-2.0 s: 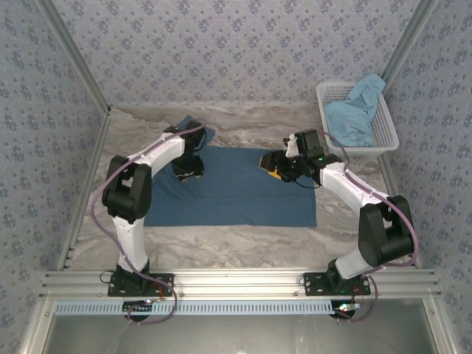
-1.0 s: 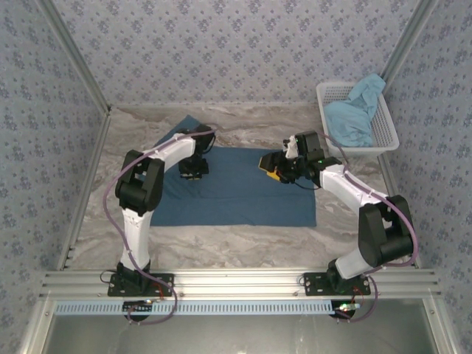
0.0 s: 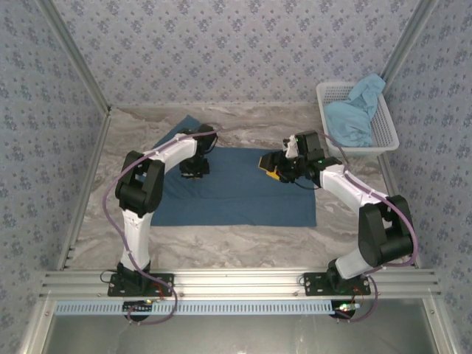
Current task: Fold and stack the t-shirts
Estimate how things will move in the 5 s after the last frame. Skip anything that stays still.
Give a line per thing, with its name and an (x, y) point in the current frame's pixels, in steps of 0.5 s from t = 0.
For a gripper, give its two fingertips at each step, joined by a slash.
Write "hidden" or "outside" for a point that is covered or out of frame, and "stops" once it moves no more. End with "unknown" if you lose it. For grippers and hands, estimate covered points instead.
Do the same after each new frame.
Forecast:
dark blue t-shirt: (220, 184) (220, 184) (220, 184) (220, 184) (220, 184) (220, 184) (220, 184) (218, 187) (215, 193) stops
robot's left gripper: (192, 177)/(194, 177) (192, 177)/(194, 177) (191, 176)/(191, 176) (199, 172)/(199, 172) (207, 173)/(207, 173) (194, 176)/(210, 176) (164, 195)/(166, 193) (157, 212)/(160, 209) (152, 173)/(158, 169) (159, 176)/(165, 173) (164, 179)/(169, 177)
robot's right gripper: (259, 165)/(267, 172) (258, 166)/(267, 173) (258, 166)/(266, 173) (258, 167)/(266, 174) (257, 167)/(265, 174) (260, 171)/(269, 178) (279, 196)/(286, 199) (284, 222)/(291, 224) (271, 199)/(281, 202) (263, 188)/(273, 191) (262, 188)/(272, 191)

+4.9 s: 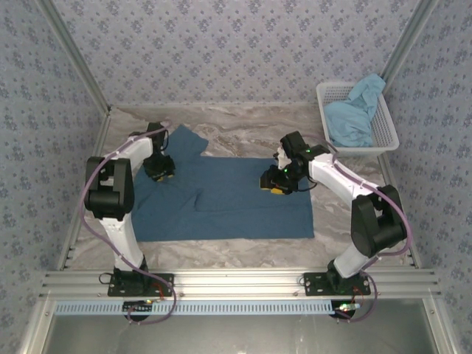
robot's left gripper: (163, 179)/(169, 176) (162, 180)/(168, 178) (164, 180)/(166, 179) (166, 178)/(166, 178) (168, 174)/(168, 174) (163, 168)/(163, 168) (153, 150)/(165, 145) (170, 129)/(178, 124) (174, 127)/(183, 122) (179, 133)/(183, 131) (179, 133)/(179, 133)
robot's right gripper: (262, 188)/(272, 191) (262, 189)/(271, 192) (262, 190)/(272, 194) (262, 190)/(272, 194) (262, 190)/(272, 193) (262, 190)/(271, 193) (267, 177)/(277, 181) (273, 152)/(282, 155) (276, 149)/(286, 153) (280, 147)/(289, 151) (286, 149)/(295, 153)

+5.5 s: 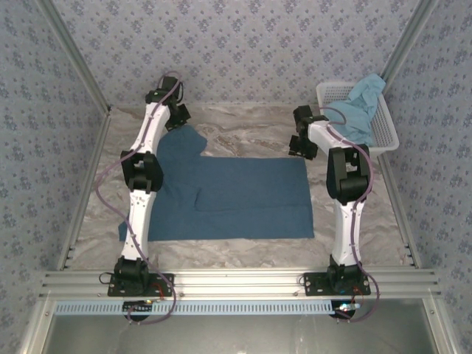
dark blue t-shirt: (215, 195) (215, 195) (215, 195) (218, 203) (219, 209) (218, 212) (218, 212) stops
robot's left gripper: (181, 124)/(181, 124) (182, 128)/(182, 128) (172, 135)/(172, 135) (156, 162)/(156, 162) (145, 192)/(145, 192) (143, 212)/(143, 212) (148, 220)/(148, 220) (151, 227)/(151, 227) (155, 230)/(155, 230) (152, 222)/(164, 218) (157, 194)/(161, 191)
robot's right gripper: (295, 154)/(305, 157) (298, 156)/(305, 158) (301, 154)/(302, 154) (305, 159)/(306, 160) (310, 176)/(310, 176) (309, 193)/(309, 193) (311, 196)/(311, 196) (312, 196)/(313, 197) (315, 195)/(316, 195) (316, 200)/(326, 202) (297, 192)/(303, 194)

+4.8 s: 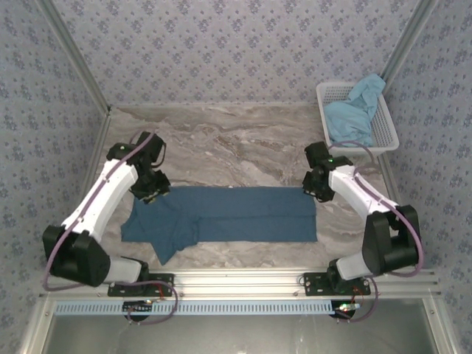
dark blue t-shirt: (217, 217) (217, 215) (217, 199) (218, 185) stops
robot's left gripper: (154, 199)/(162, 195) (154, 198)/(157, 195) (142, 188)/(145, 185) (140, 167)/(149, 159) (148, 194)/(155, 188) (149, 194)/(154, 190) (152, 191)/(152, 191) (148, 181)/(148, 181) stops
robot's right gripper: (311, 192)/(318, 194) (293, 193)/(298, 196) (291, 179)/(296, 182) (289, 157)/(299, 161) (260, 158)/(270, 163) (250, 166)/(259, 172) (250, 166)/(258, 172) (252, 168)/(260, 174) (262, 175)/(270, 180) stops

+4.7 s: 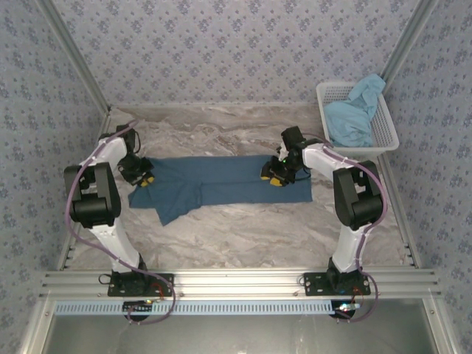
dark blue t-shirt: (218, 183) (218, 183) (218, 182) (219, 181) (219, 181) (219, 181) (219, 181) (226, 180) (236, 179) (247, 178) (251, 178)
robot's left gripper: (147, 183)/(150, 182) (148, 181)/(148, 181) (145, 169)/(145, 169) (144, 162)/(144, 162) (145, 164)/(145, 164) (137, 161)/(146, 156) (168, 185)/(172, 180) (175, 169)/(178, 166) (209, 135)/(212, 132) (215, 125)/(221, 119) (208, 150)/(211, 146)
robot's right gripper: (263, 178)/(271, 182) (263, 178)/(271, 183) (263, 180)/(272, 184) (265, 182)/(273, 186) (265, 182)/(273, 186) (273, 175)/(280, 179) (288, 167)/(295, 170) (296, 190)/(304, 193) (279, 224)/(287, 228) (268, 207)/(279, 212) (267, 177)/(275, 180)

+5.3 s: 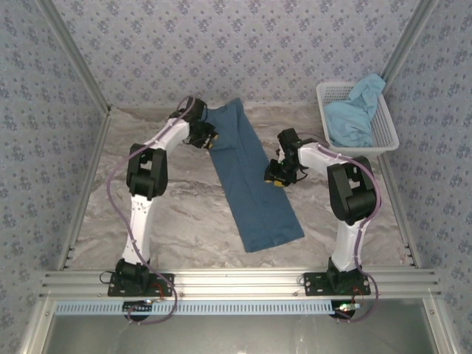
dark blue t-shirt: (251, 178) (242, 176) (242, 177) (243, 177) (243, 177) (243, 177) (243, 177) (242, 171) (241, 158) (240, 149) (238, 145)
robot's left gripper: (212, 144)/(215, 140) (224, 136)/(226, 132) (215, 136)/(223, 126) (203, 231)/(216, 226) (212, 250)/(222, 245) (219, 246)/(220, 245) (219, 248)/(219, 248) (224, 232)/(224, 232) (221, 193)/(221, 193) (222, 153)/(222, 153) (213, 151)/(222, 143)
robot's right gripper: (267, 181)/(275, 184) (258, 190)/(265, 194) (263, 186)/(274, 192) (273, 215)/(285, 223) (268, 241)/(279, 250) (271, 246)/(276, 250) (270, 246)/(271, 247) (267, 229)/(268, 229) (263, 192)/(264, 192) (260, 154)/(261, 155) (260, 145)/(268, 153)

